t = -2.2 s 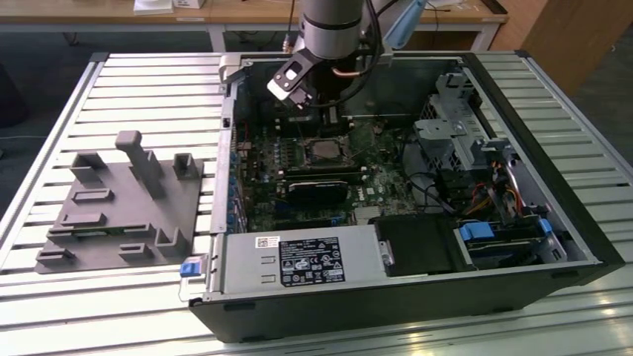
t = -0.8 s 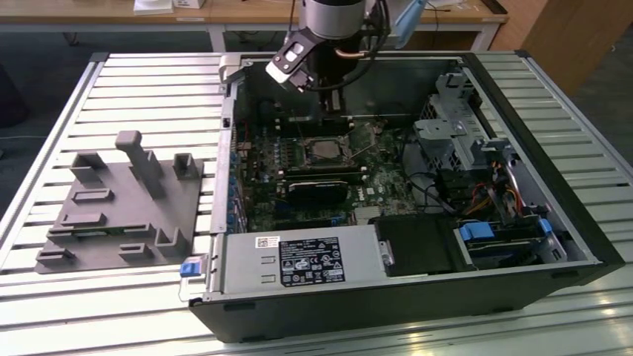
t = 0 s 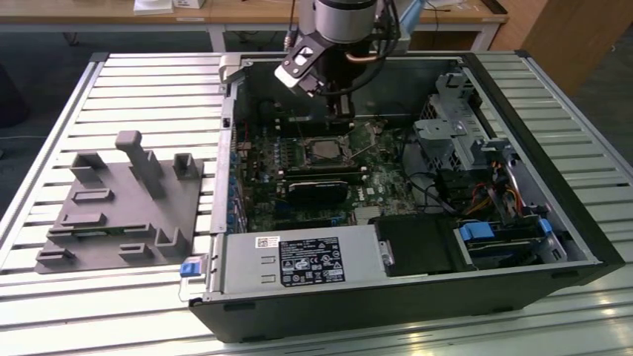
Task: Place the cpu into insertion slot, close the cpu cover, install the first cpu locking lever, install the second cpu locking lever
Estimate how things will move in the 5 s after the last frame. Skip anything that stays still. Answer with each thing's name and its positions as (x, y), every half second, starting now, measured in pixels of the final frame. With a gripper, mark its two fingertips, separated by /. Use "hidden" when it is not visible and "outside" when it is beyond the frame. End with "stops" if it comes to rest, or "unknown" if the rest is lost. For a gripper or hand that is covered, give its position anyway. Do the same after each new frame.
gripper: (334, 136)/(334, 135) (342, 134)/(342, 134) (345, 133)/(345, 133) (346, 133)/(346, 133) (349, 133)/(349, 133) (353, 133)/(352, 133) (356, 133)/(356, 133) (360, 134)/(360, 133) (363, 134)/(363, 134) (365, 134)/(365, 134) (369, 134)/(369, 134)

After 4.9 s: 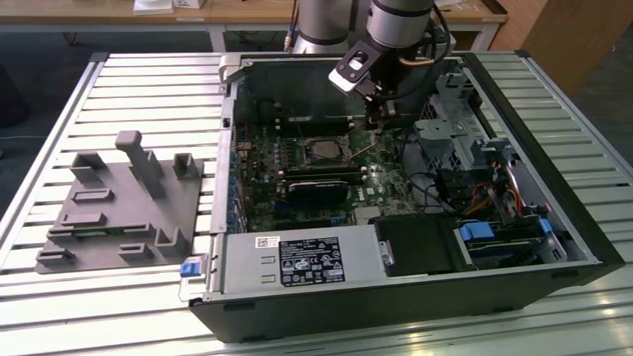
gripper: (368, 134)/(368, 134) (372, 134)/(372, 134) (375, 134)/(375, 134) (377, 134)/(377, 134) (381, 134)/(381, 134) (383, 135)/(383, 134) (383, 136)/(382, 136) (381, 138)/(381, 138) (379, 138)/(379, 138) stops

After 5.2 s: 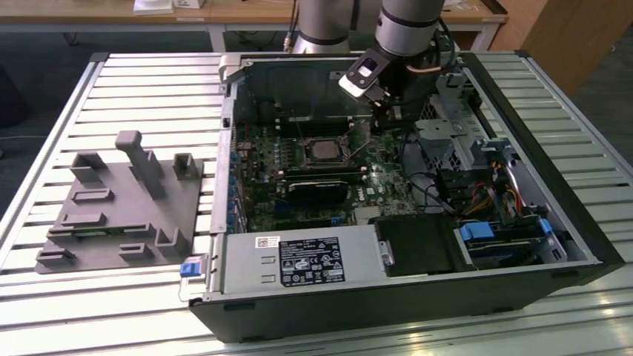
metal cpu locking lever: (361, 146) (358, 145) (355, 144) (354, 144) (352, 144) (351, 144) (350, 144) (348, 144) (345, 146) (342, 147) (340, 148)
gripper: (375, 137)/(374, 136) (369, 137)/(369, 137) (363, 137)/(363, 137) (359, 138)/(358, 137) (354, 138)/(354, 137) (352, 138)/(352, 138) (351, 138)/(351, 138) (349, 140)/(349, 140) (343, 142)/(343, 141) (340, 144)/(340, 144) (335, 147)/(335, 146)

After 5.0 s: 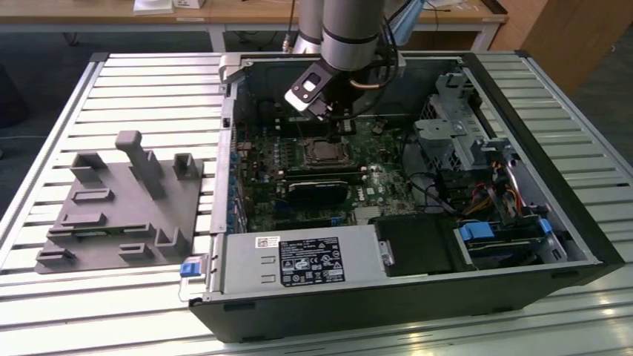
metal cpu locking lever: (340, 148) (337, 150) (334, 153) (331, 156) stops
gripper: (335, 147)/(335, 146) (328, 148)/(328, 148) (324, 150)/(324, 150) (317, 152)/(317, 151) (315, 154)/(315, 154) (314, 155)/(314, 155) (315, 153)/(315, 153) (315, 151)/(315, 151) (319, 151)/(318, 151) stops

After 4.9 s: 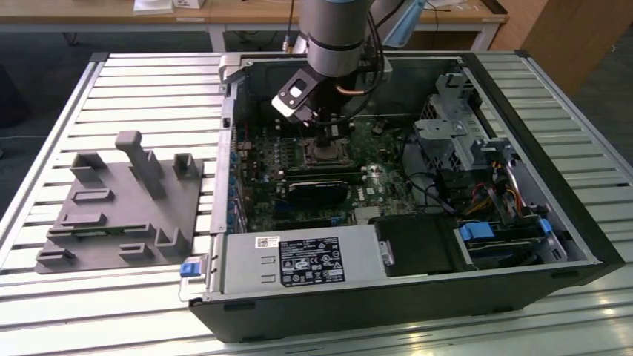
gripper: (323, 151)/(323, 150) (324, 151)/(324, 150) (324, 150)/(324, 150) (324, 147)/(324, 147) (325, 142)/(325, 142) (325, 137)/(325, 137) (326, 133)/(326, 132) stops

